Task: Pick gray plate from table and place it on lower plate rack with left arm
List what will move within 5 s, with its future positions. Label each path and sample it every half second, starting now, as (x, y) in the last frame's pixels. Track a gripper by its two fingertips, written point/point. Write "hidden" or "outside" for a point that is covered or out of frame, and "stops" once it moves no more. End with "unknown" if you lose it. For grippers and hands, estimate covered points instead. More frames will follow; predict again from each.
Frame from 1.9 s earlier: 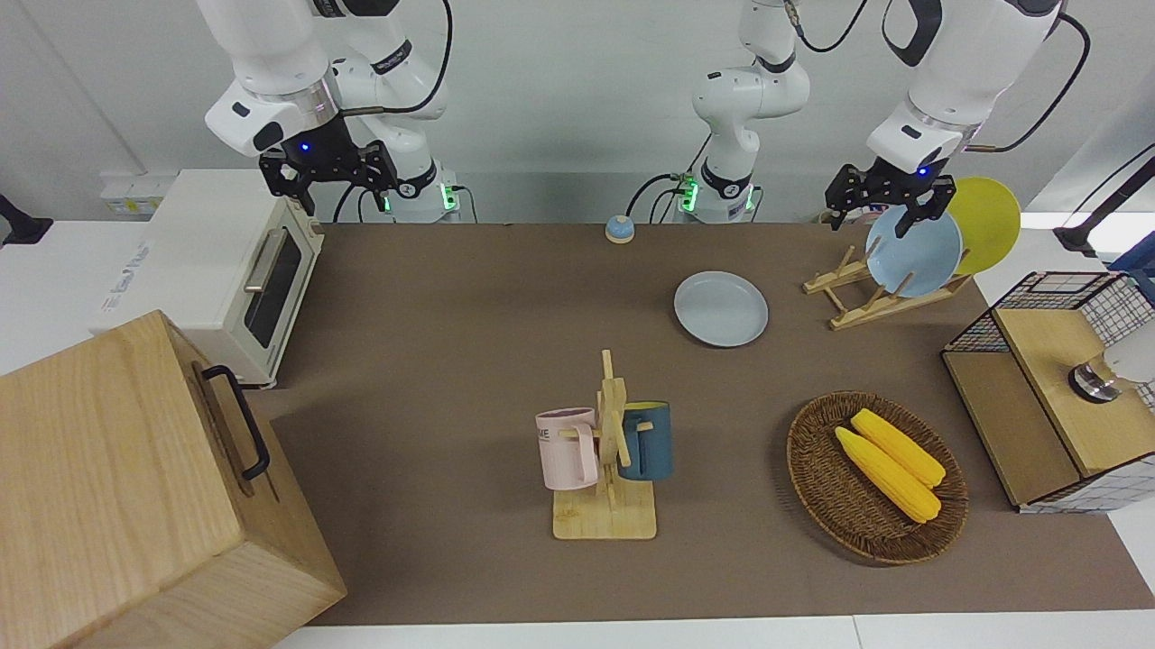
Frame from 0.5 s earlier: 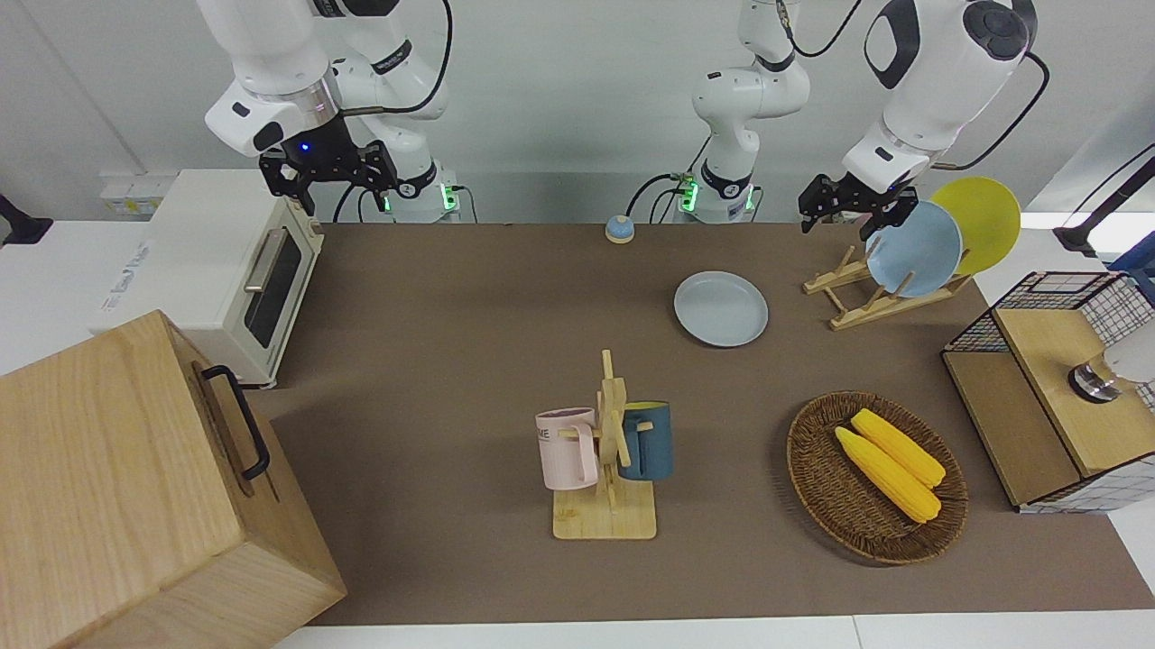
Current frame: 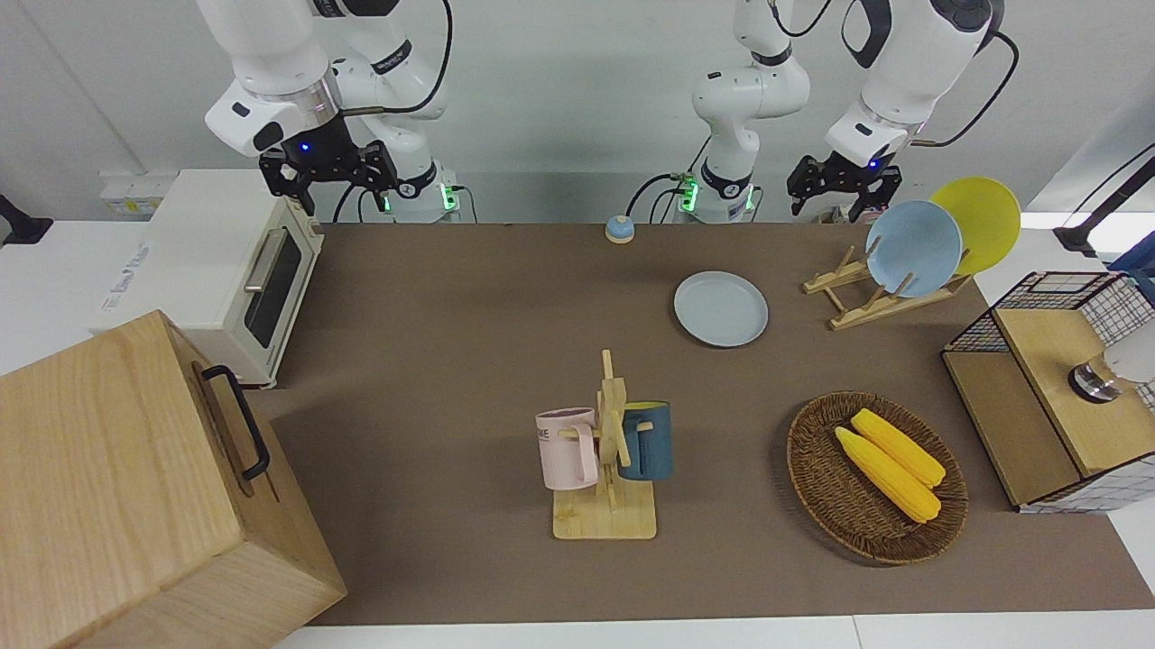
gray plate: (720, 308) (720, 308) (720, 308) (720, 308) (720, 308) (720, 308) (720, 308) (720, 308) (720, 309) (726, 298) (737, 273)
robot's left gripper: (797, 212)/(849, 217) (781, 232)/(831, 236) (763, 263)/(810, 264) (750, 287)/(794, 288) (745, 300)/(787, 301) (742, 303)/(783, 304) (746, 306)/(774, 307) (759, 309)/(761, 309) (761, 309)/(762, 309) (771, 297)/(772, 297) (785, 268)/(787, 268)

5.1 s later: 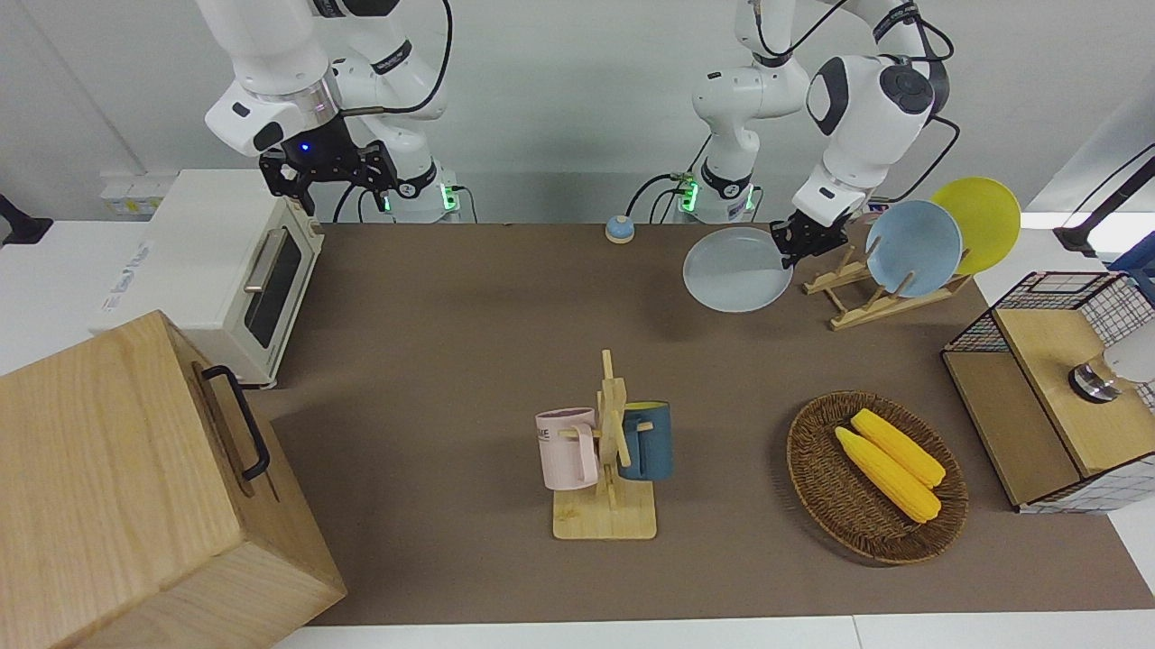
gray plate: (738, 269) (748, 257) (785, 252) (830, 244) (858, 244) (869, 255) (864, 258) (858, 266) stops
robot's left gripper: (787, 265)/(788, 265) (797, 253)/(799, 254) (836, 241)/(838, 241) (884, 224)/(885, 223) (910, 206)/(912, 205) (908, 221)/(910, 220) (901, 224)/(902, 223) (893, 235)/(894, 234) (884, 245)/(901, 237) (869, 251)/(914, 229) (848, 248)/(902, 231)

